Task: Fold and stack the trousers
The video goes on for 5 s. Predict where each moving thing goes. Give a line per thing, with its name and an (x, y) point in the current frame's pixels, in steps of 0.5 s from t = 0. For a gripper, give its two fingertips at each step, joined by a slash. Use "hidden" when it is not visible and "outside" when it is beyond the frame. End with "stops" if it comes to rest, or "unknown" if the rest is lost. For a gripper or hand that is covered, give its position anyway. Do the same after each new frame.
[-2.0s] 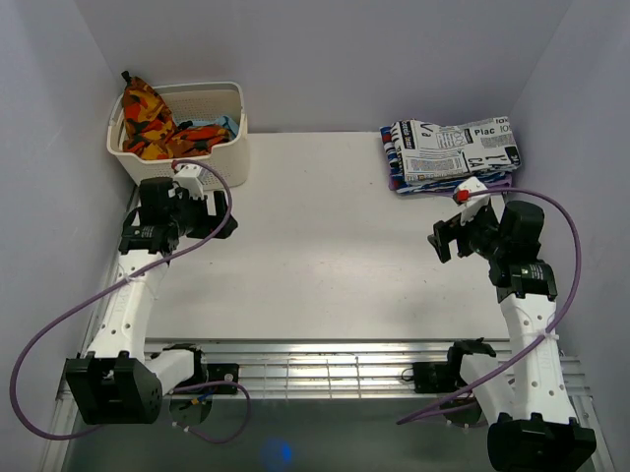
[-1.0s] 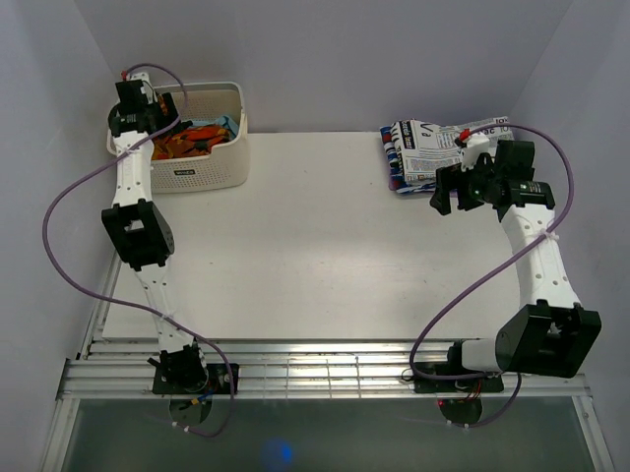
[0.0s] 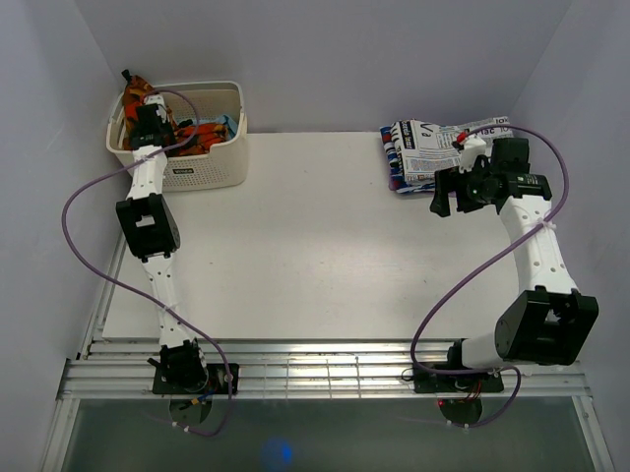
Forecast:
orange camouflage trousers: (163, 130) (160, 106) (156, 82) (162, 72) (228, 152) (314, 254) (340, 285) (339, 286) (339, 284) (350, 277) (354, 258)
robot's left gripper: (171, 147)/(171, 147) (161, 101)/(161, 101) outside outside (273, 118)/(273, 118) (369, 255)/(369, 255) (296, 215)/(305, 236) (242, 242)/(255, 258) (242, 255)/(254, 271) (238, 265)/(249, 282) (232, 272)/(243, 288)
robot's right gripper: (432, 208)/(460, 200) (433, 207)/(461, 200) (434, 209)/(464, 200) (430, 212)/(459, 203) (427, 217)/(455, 208) (423, 223)/(449, 214) (427, 264)/(451, 254) (418, 279)/(441, 268) (427, 313)/(447, 301) (463, 241)/(463, 241) (454, 208)/(478, 185)

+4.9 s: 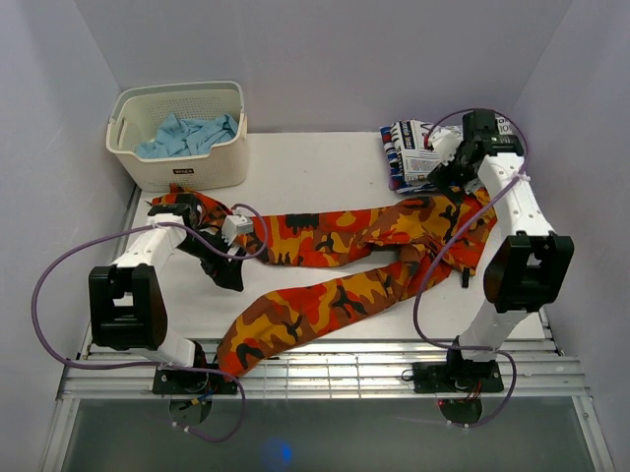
orange camouflage trousers: (354, 258) (354, 258) (354, 258) (350, 254) (336, 249) (329, 246) (325, 242) (331, 232) (340, 228) (349, 224) (349, 224)
robot's left gripper: (232, 272)/(243, 288) (255, 283)/(262, 304) (262, 301)/(266, 320) (251, 289)/(251, 289) (231, 273)/(231, 273) (230, 273)/(230, 273) (221, 269)/(221, 269) (203, 242)/(203, 242) (202, 210)/(213, 231) (203, 194)/(215, 213) (202, 185)/(213, 203)
robot's right gripper: (455, 203)/(479, 180) (451, 281)/(468, 258) (462, 239)/(462, 239) (470, 226)/(481, 213) (431, 267)/(443, 251) (430, 267)/(435, 262) (454, 237)/(455, 236) (496, 206)/(497, 206) (494, 210)/(495, 210) (493, 215)/(493, 214) (492, 216)/(492, 216)

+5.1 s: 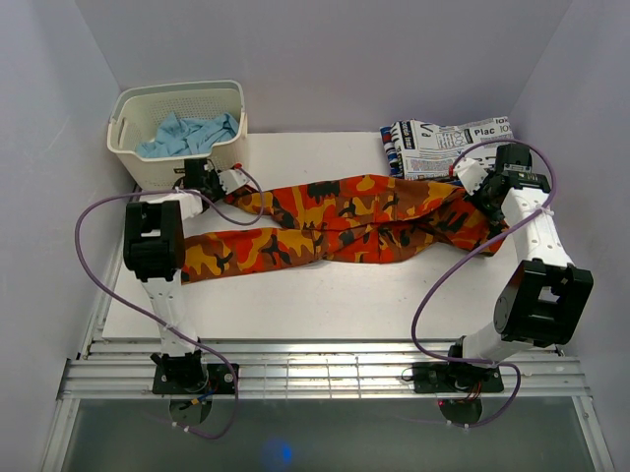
orange camouflage trousers: (349, 224) (349, 224) (354, 222) (343, 256) (342, 246) (347, 219) (339, 261) (344, 262) (345, 262) (345, 262) (344, 267)
robot's left gripper: (206, 189)/(210, 195) (217, 200)/(217, 200) (186, 188)/(186, 188) (190, 286)/(190, 286) (183, 251)/(183, 251) (145, 211)/(145, 211) (147, 292)/(147, 292) (120, 253)/(138, 272) (159, 199)/(179, 209) (156, 208)/(175, 208) (164, 213)/(164, 213)
robot's right gripper: (491, 216)/(492, 216) (490, 212)/(491, 211) (510, 204)/(511, 203) (506, 263)/(506, 262) (478, 251)/(479, 250) (514, 214)/(515, 213) (494, 315)/(497, 302) (535, 257)/(548, 225) (474, 223)/(493, 205) (445, 251)/(459, 235) (459, 230)/(459, 230)

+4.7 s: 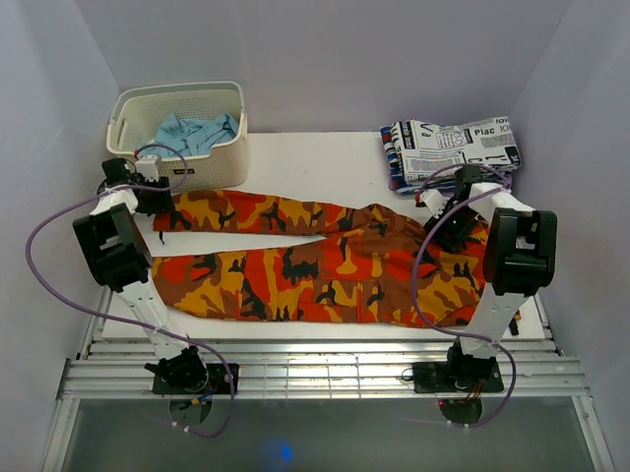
orange camouflage trousers: (346, 264) (343, 269) (340, 274) (340, 274) (340, 274) (345, 280) (349, 285) (349, 286) (348, 283) (339, 285) (331, 295)
robot's left gripper: (159, 208)/(173, 209) (159, 213)/(159, 213) (163, 217)/(178, 224) (248, 183)/(258, 203) (256, 195)/(256, 195) (219, 227)/(219, 227) (224, 287)/(224, 287) (225, 292)/(225, 292) (223, 282)/(223, 282) (198, 233)/(198, 233) (191, 277)/(191, 277)
robot's right gripper: (447, 253)/(458, 240) (462, 226)/(462, 226) (459, 278)/(459, 277) (455, 277)/(455, 277) (458, 266)/(458, 265) (468, 268)/(471, 238) (491, 201)/(510, 183) (475, 249)/(499, 243) (481, 248)/(481, 248) (501, 241)/(501, 241) (492, 286)/(495, 282)

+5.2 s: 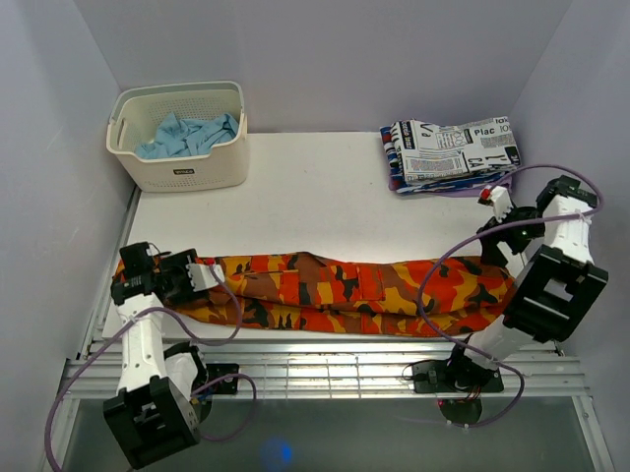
orange camouflage trousers: (333, 295) (333, 295) (336, 293) (340, 292) (340, 292) (340, 281) (344, 269) (347, 261) stops
robot's left gripper: (188, 262)/(195, 286) (166, 233)/(185, 250) (145, 270)/(162, 277) (154, 263)/(171, 268) (175, 274)/(180, 275) (133, 238)/(133, 238) (116, 224)/(116, 224) (132, 198)/(144, 182) (114, 196)/(142, 180) (148, 212)/(167, 203) (159, 210)/(176, 204)
robot's right gripper: (483, 261)/(501, 241) (472, 262)/(477, 257) (482, 251)/(482, 251) (482, 248)/(482, 248) (483, 247)/(483, 247) (505, 235)/(505, 235) (516, 219)/(516, 219) (499, 191)/(500, 191) (502, 186)/(534, 174) (467, 216)/(491, 199) (465, 223)/(488, 206)

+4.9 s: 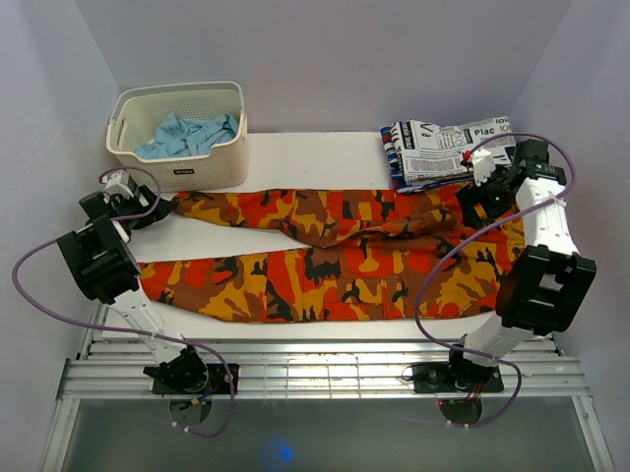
orange camouflage trousers: (349, 257) (349, 257) (343, 251) (341, 254) (341, 257) (341, 257) (341, 257) (341, 257) (346, 254) (338, 258) (335, 259)
robot's left gripper: (156, 210)/(173, 204) (175, 205)/(183, 204) (166, 191)/(166, 191) (156, 207)/(156, 207) (144, 211)/(153, 201) (145, 244)/(162, 240) (127, 295)/(147, 290) (117, 276)/(137, 270) (147, 273)/(147, 273) (167, 214)/(167, 214) (141, 269)/(141, 269)
robot's right gripper: (464, 223)/(488, 207) (466, 223)/(490, 207) (466, 227)/(489, 210) (467, 231)/(489, 213) (468, 234)/(491, 216) (482, 280)/(500, 261) (478, 298)/(494, 281) (478, 298)/(494, 281) (480, 292)/(496, 274) (478, 289)/(493, 272) (479, 286)/(494, 269)

